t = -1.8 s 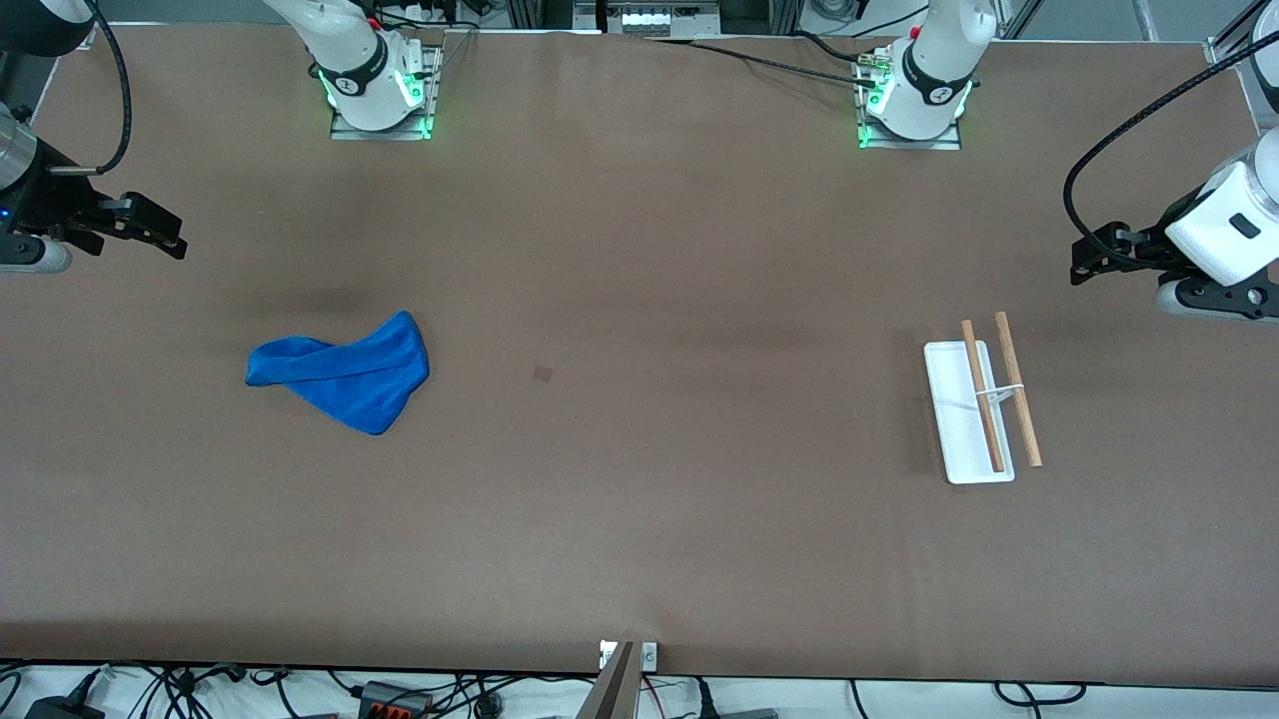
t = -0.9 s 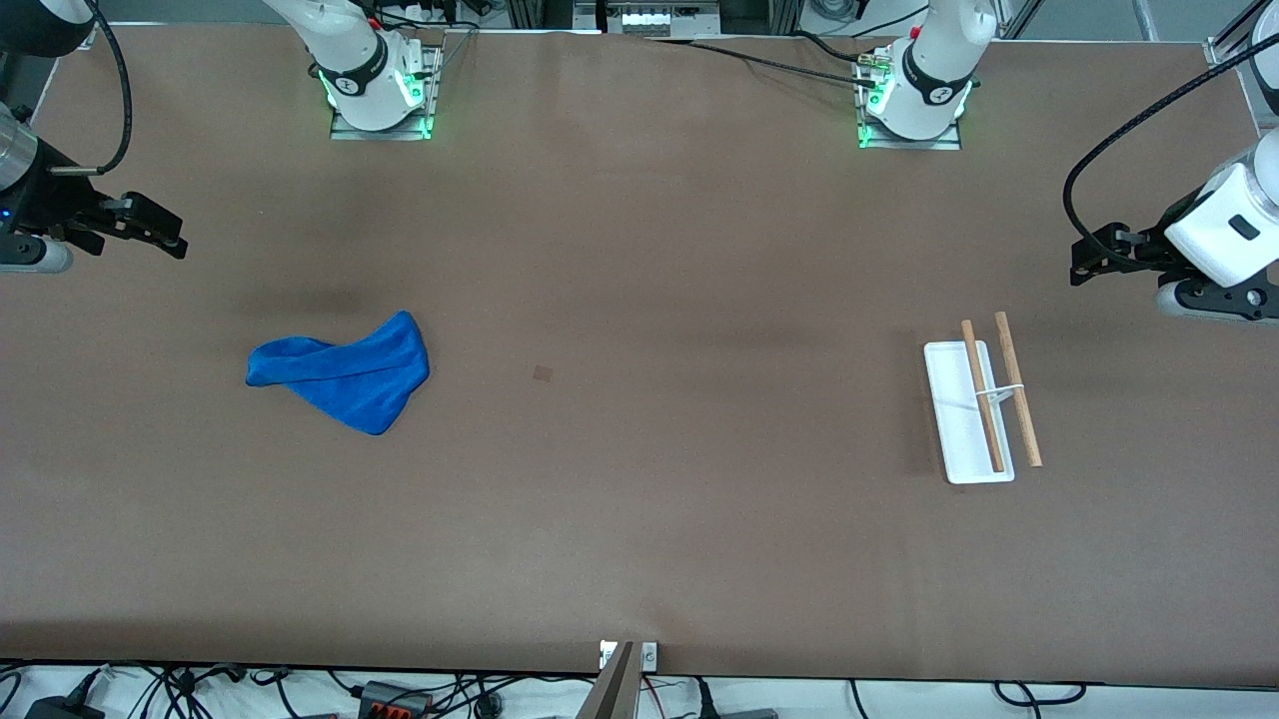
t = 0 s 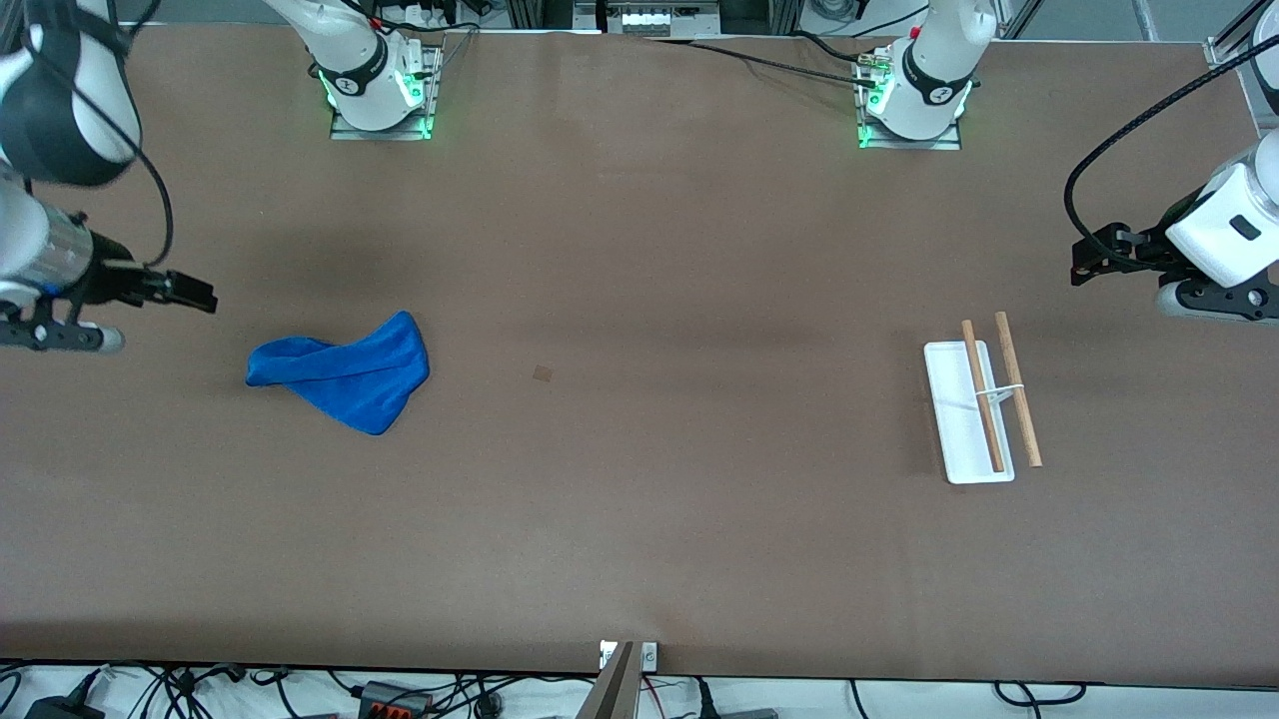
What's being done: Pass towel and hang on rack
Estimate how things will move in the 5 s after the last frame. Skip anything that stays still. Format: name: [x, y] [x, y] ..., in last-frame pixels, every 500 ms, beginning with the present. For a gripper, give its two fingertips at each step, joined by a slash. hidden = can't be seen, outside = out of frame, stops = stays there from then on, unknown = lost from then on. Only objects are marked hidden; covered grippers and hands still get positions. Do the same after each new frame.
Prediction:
blue towel: [354, 373] [354, 373] [354, 373] [354, 373] [354, 373] [356, 373] [358, 373] [356, 384] [451, 372] [632, 338] [714, 322]
robot's left gripper: [1076, 278]/[1156, 286] [1076, 277]/[1156, 286] [1076, 277]/[1156, 286] [1076, 277]/[1156, 286] [1076, 277]/[1157, 286] [1076, 277]/[1156, 286] [1076, 277]/[1156, 286] [1076, 277]/[1156, 286] [1069, 266]/[1146, 275] [1028, 270]/[1098, 281] [955, 284]/[1003, 320]
robot's right gripper: [145, 302]/[211, 308] [225, 345]/[278, 352] [268, 357]/[306, 372] [244, 361]/[279, 379] [241, 349]/[271, 371] [264, 353]/[286, 374] [276, 365]/[278, 367] [287, 373]/[288, 374] [414, 346]/[416, 345] [628, 297]/[630, 296] [733, 273]/[735, 271]

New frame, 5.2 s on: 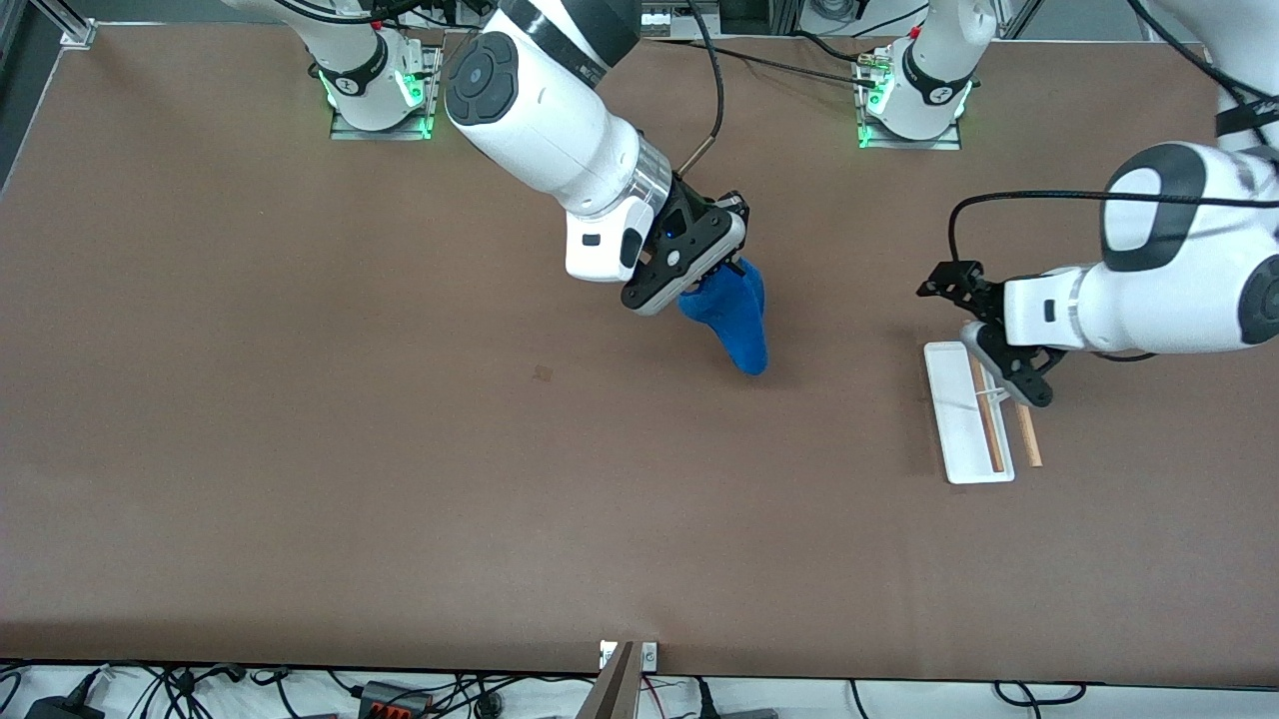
blue towel: [731, 314] [731, 324] [733, 322] [733, 322] [729, 324] [721, 326] [723, 326] [786, 354] [864, 369] [957, 386] [995, 397]
robot's left gripper: [920, 290]/[959, 334] [808, 288]/[833, 340] [751, 275]/[776, 328] [738, 264]/[762, 319] [717, 280]/[741, 330] [714, 311]/[724, 330] [720, 320]/[721, 321] [776, 331]/[777, 332] [879, 332]/[879, 333] [977, 361]/[978, 362] [1034, 371]/[1035, 372]
robot's right gripper: [735, 276]/[737, 274] [743, 276]/[745, 274] [747, 272]/[749, 270] [744, 276]/[746, 274] [743, 278]/[745, 276] [742, 279]/[744, 277] [740, 281]/[742, 279] [666, 319]/[707, 290] [484, 363]/[552, 339] [305, 396]/[382, 392] [172, 398]/[253, 407]

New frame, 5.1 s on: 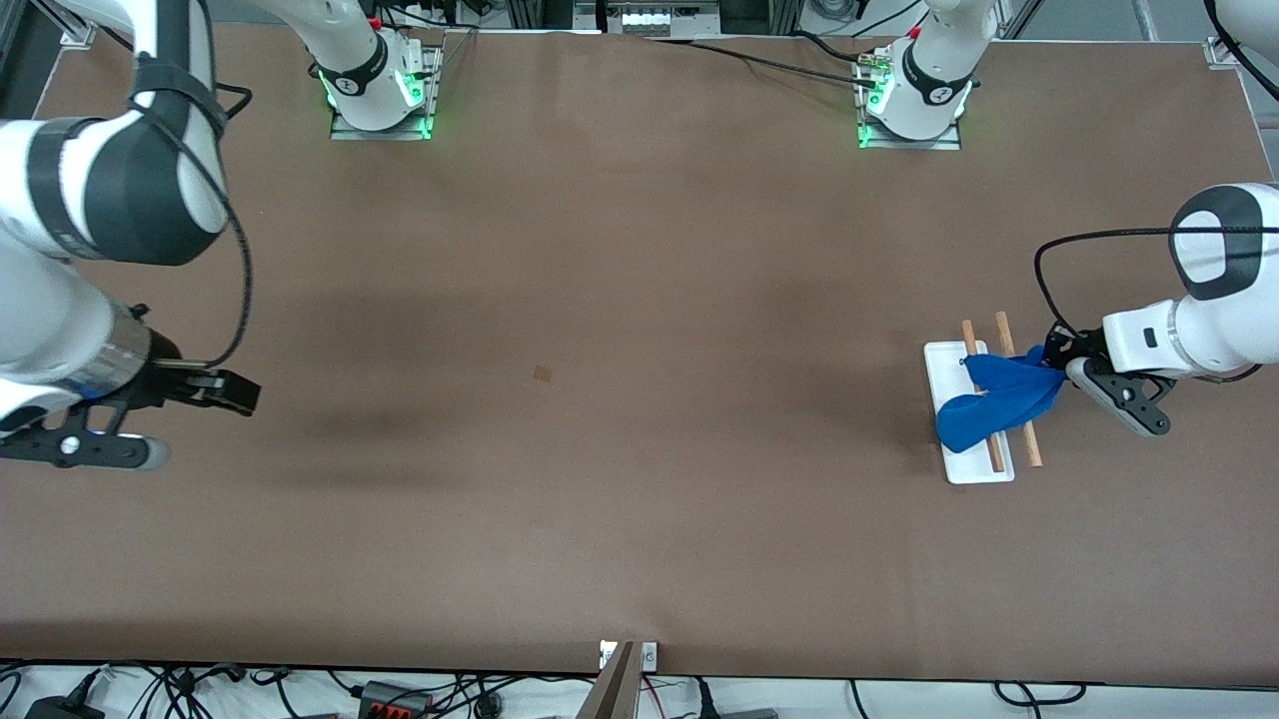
robot's left gripper: [1037, 372]/[1038, 372] [1048, 380]/[1048, 381] [1061, 383]/[1063, 385] [1048, 375]/[1076, 402] [1054, 365]/[1094, 405] [1070, 360]/[1110, 401] [1102, 336]/[1145, 375] [1110, 313]/[1160, 352] [1084, 305]/[1142, 342] [1058, 282]/[1130, 301] [1073, 282]/[1151, 294]
robot's right gripper: [163, 397]/[244, 406] [102, 364]/[178, 373] [72, 324]/[151, 329] [96, 274]/[174, 277] [87, 272]/[166, 275] [89, 269]/[168, 271] [94, 269]/[173, 271] [91, 261]/[169, 264] [87, 250]/[165, 253] [93, 259]/[171, 261] [97, 258]/[175, 260]

